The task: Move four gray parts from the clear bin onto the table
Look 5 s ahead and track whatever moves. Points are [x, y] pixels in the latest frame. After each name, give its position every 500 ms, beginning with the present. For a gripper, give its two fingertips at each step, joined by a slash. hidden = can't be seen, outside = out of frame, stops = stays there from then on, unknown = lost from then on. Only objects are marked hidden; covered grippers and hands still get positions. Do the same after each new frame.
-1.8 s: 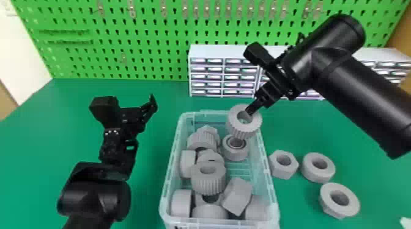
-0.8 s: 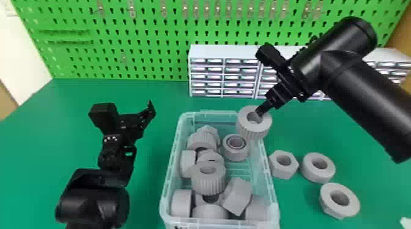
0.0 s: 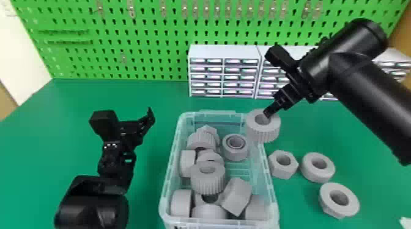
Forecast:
gray ribbed gear: [263, 126] [279, 124] [295, 123] [299, 126] [303, 129] [303, 133] [298, 138] [297, 141] [303, 145] [301, 149] [300, 150]
gray round ring: [318, 168] [318, 168] [318, 168] [318, 168] [318, 168] [318, 168] [318, 168] [319, 168] [329, 173] stops
robot's left gripper: [118, 111]/[150, 108] [116, 113]/[149, 110] [118, 113]/[151, 110] [121, 111]/[153, 108] [124, 110]/[156, 108] stops
robot's right gripper: [266, 114]/[270, 111] [277, 112]/[282, 109] [301, 112]/[306, 110] [310, 113]/[316, 111] [310, 118]/[316, 117] [311, 124]/[317, 124] [306, 130]/[311, 129] [305, 133]/[311, 132] [311, 136]/[316, 136] [305, 138]/[317, 136] [301, 134]/[318, 131]

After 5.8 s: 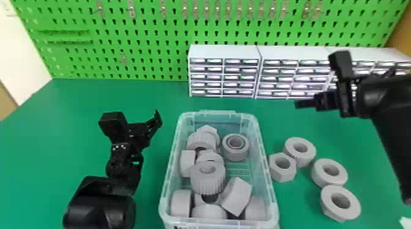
robot's left gripper: [125, 114]/[157, 111] [127, 114]/[159, 111] [126, 115]/[159, 112] [125, 107]/[157, 104] [121, 104]/[153, 100] [120, 97]/[153, 95] [129, 95]/[162, 95] [134, 94]/[166, 96] [132, 95]/[164, 97] [130, 93]/[163, 94] [130, 92]/[163, 93]
robot's right gripper: [296, 105]/[313, 102] [305, 67]/[325, 65] [315, 55]/[338, 53] [325, 69]/[351, 67] [331, 81]/[360, 79] [341, 88]/[371, 87] [336, 89]/[365, 89] [336, 91]/[365, 91] [330, 92]/[357, 91] [322, 90]/[348, 89] [326, 91]/[352, 91]

